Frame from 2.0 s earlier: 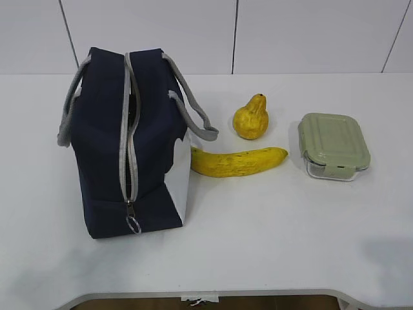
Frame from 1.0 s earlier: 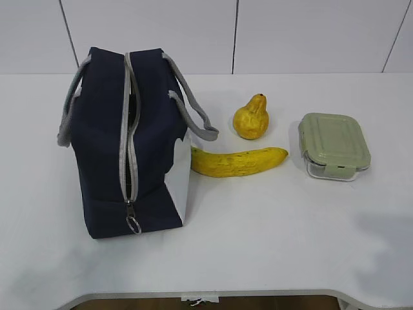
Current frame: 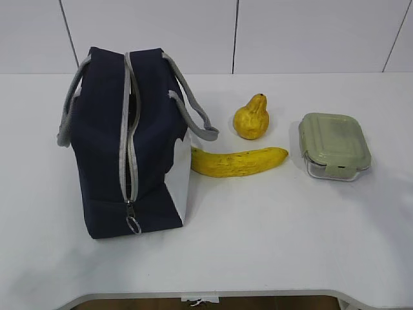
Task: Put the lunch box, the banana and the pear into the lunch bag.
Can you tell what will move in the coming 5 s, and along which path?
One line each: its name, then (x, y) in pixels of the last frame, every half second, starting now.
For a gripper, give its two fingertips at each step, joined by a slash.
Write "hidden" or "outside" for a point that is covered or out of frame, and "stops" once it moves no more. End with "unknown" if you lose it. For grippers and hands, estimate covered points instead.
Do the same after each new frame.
green-lidded lunch box: (334, 146) (334, 146) (334, 146) (334, 146) (334, 146) (332, 146) (323, 145) (323, 145) (322, 145) (322, 142) (326, 138)
robot's right gripper: outside (410, 150)/outside (406, 139)/outside (391, 130)/(400, 145) (385, 130)/(398, 153) (370, 137)/(381, 158) (352, 133)/(363, 153) (346, 134)/(357, 153) (340, 136)/(350, 153) stops

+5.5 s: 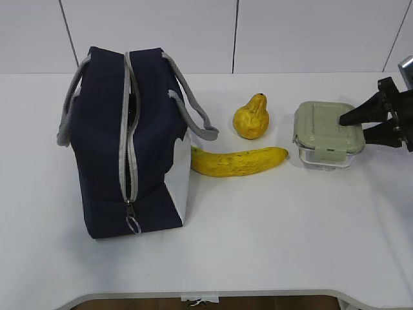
green-lidded lunch box: (329, 134) (332, 96) (279, 76) (245, 65) (212, 54) (178, 43) (152, 66) (170, 92) (167, 43) (148, 40) (129, 36)
robot's left gripper: outside outside (44, 94)/(65, 83) (90, 94)/(108, 83) (110, 107)/(126, 94) (107, 109)/(126, 95) (114, 112)/(115, 111) (113, 112)/(114, 112) (111, 113)/(112, 113) stops
robot's right gripper: (351, 123)/(360, 138) (358, 83)/(366, 100) (302, 61)/(311, 79) (248, 20)/(259, 40) (207, 30)/(220, 50) (203, 23)/(216, 44) (172, 38)/(187, 57) (202, 84)/(218, 96) (196, 6)/(211, 25) outside/(186, 5) (158, 17)/(169, 39)

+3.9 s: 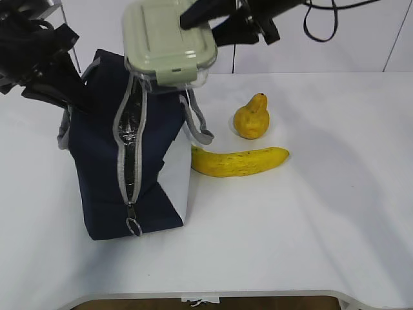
green-lidded lunch box: (170, 44) (151, 40) (132, 37) (119, 41) (128, 78) (136, 115) (133, 134) (131, 143) (129, 147) (126, 149) (126, 149)
robot's left gripper: (111, 113)/(112, 113) (108, 114)/(109, 114) (108, 114)/(109, 114) (108, 114)/(109, 114) (99, 108)/(100, 107) (103, 104)/(104, 104) (103, 104)/(104, 104) (103, 104)/(104, 104) (102, 105)/(103, 104) (97, 109)/(98, 109) (94, 112)/(95, 111)
robot's right gripper: (198, 26)/(213, 43) outside/(192, 3) (157, 13)/(169, 36) (147, 24)/(159, 46) (184, 99)/(201, 109) (148, 97)/(165, 109) (150, 123)/(166, 133) (145, 125)/(167, 139) (162, 73)/(188, 79) (208, 54)/(236, 51) (252, 115)/(268, 97)

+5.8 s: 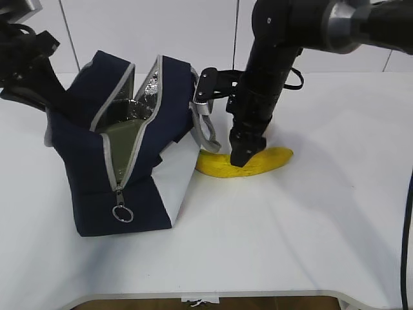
yellow banana: (240, 162) (240, 162) (240, 162) (239, 149) (243, 124) (273, 74) (274, 55) (189, 26) (116, 35) (112, 81) (117, 114)
robot's right gripper: (245, 161)/(247, 140) (243, 171)/(244, 150) (237, 170)/(239, 150) (237, 173)/(238, 161) (225, 132)/(231, 124) (245, 85)/(256, 77) (281, 34)/(294, 24) outside outside (107, 50)/(119, 63) (111, 77)/(131, 94)

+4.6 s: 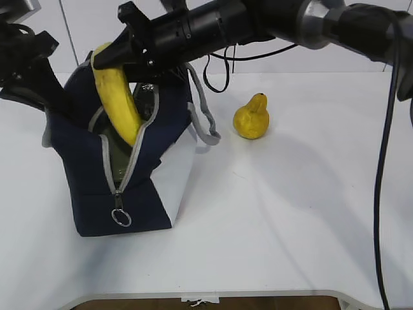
yellow banana: (117, 96) (117, 121) (117, 141) hidden hidden hidden hidden hidden hidden hidden hidden
yellow pear: (251, 119) (251, 119) (251, 119) (251, 119) (251, 116) (251, 113) (247, 100) (205, 20) (143, 56) (132, 111) (134, 112)
robot's right gripper: (111, 63)/(123, 74) (114, 83)/(137, 99) (177, 49)/(203, 55) (250, 58)/(275, 62) (255, 93)/(279, 95) (257, 104)/(277, 106) (259, 87)/(272, 89) outside (152, 22)/(166, 31) (146, 74)/(163, 82) (171, 49)/(201, 57)

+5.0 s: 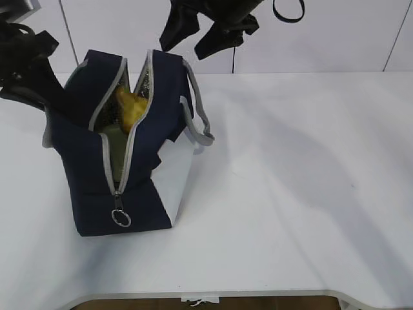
navy lunch bag: (124, 142) (124, 142) (128, 142) (150, 121) (217, 121) (220, 125) stops
yellow pear: (134, 111) (134, 110) (137, 110) (160, 105) hidden hidden hidden hidden hidden hidden hidden
robot's left gripper: (87, 114)/(88, 114) (87, 113)/(88, 113) (95, 107)/(97, 106) (134, 69)/(135, 68) (201, 75)/(202, 74) (219, 90)/(225, 80) (187, 78)/(199, 60) (166, 57)/(180, 42) (105, 41)/(126, 38) (111, 29)/(133, 27) (109, 27)/(131, 25)
robot's right gripper: (175, 47)/(205, 55) (180, 77)/(208, 84) (185, 90)/(196, 93) (214, 72)/(214, 72) (246, 61)/(246, 60) (237, 62)/(255, 62) (239, 23)/(266, 23) (274, 29)/(304, 28) (311, 67)/(342, 59) (304, 76)/(332, 63) (254, 145)/(278, 130)

